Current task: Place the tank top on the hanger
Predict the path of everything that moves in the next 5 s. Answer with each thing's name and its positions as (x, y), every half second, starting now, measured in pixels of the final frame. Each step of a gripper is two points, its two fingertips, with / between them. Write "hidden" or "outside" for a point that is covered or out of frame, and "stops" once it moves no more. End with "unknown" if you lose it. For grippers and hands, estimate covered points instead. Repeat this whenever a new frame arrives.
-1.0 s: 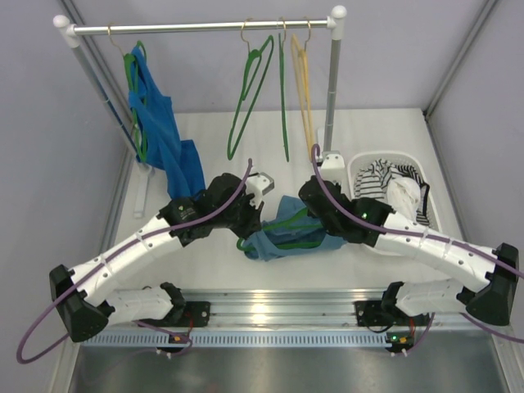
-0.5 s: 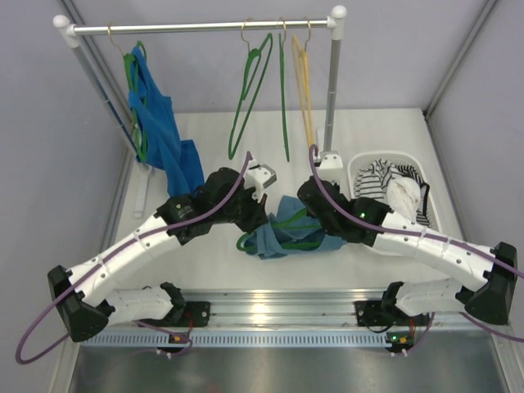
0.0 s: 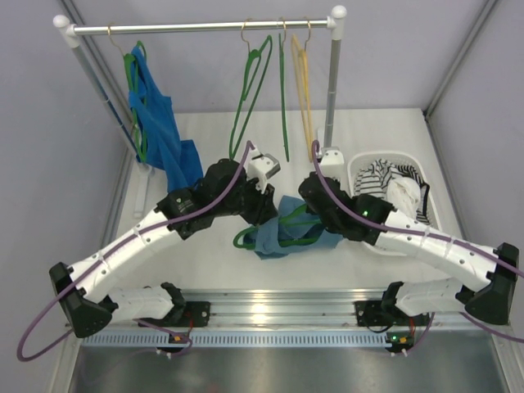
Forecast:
grey-blue tank top: (294, 229) (292, 226) (292, 224) (295, 223) (296, 231) (294, 235) (292, 244) (287, 240) (247, 210) (228, 176) (217, 152)
green plastic hanger: (287, 228) (286, 217) (287, 208) (289, 203) (287, 215) (282, 223) (270, 234) (253, 229) (217, 190) (207, 140) (194, 109)
robot's left gripper: (272, 208)/(277, 214) (259, 192)/(271, 202) (254, 181)/(268, 195) (257, 176)/(270, 194) (269, 209)/(277, 223) (274, 226)/(275, 228) (259, 242)/(260, 243) (244, 243)/(246, 244) (211, 207)/(213, 207) (200, 159)/(202, 158) (186, 130)/(189, 130)
robot's right gripper: (311, 192)/(313, 192) (313, 180)/(314, 180) (316, 159)/(318, 159) (311, 151)/(312, 150) (305, 167)/(307, 166) (302, 176)/(304, 175) (287, 194)/(312, 185) (287, 189)/(317, 180) (288, 189)/(317, 180) (291, 184)/(320, 175) (297, 185)/(326, 173)

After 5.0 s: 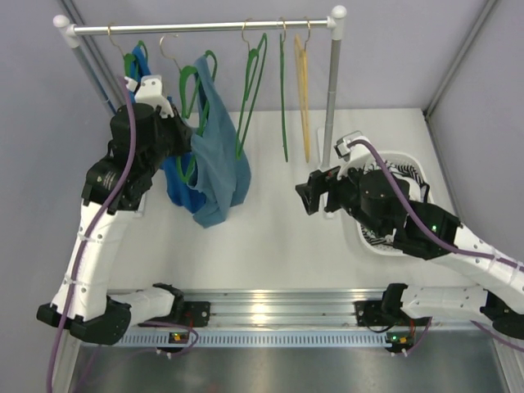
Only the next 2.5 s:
grey-blue tank top: (218, 153) (209, 137) (202, 138) stops
green plastic hanger: (195, 111) (182, 87) (168, 93) (171, 99) stops
robot's left gripper: (186, 130)/(189, 130) (177, 102)/(180, 101) (163, 107)/(166, 107) (164, 113)/(176, 112) (157, 115)/(176, 114) (193, 172)/(206, 172)
robot's right gripper: (297, 185)/(326, 172) (294, 190)/(322, 174) (294, 191)/(322, 175) (294, 194)/(321, 178) (291, 199)/(321, 183) (293, 206)/(324, 191)

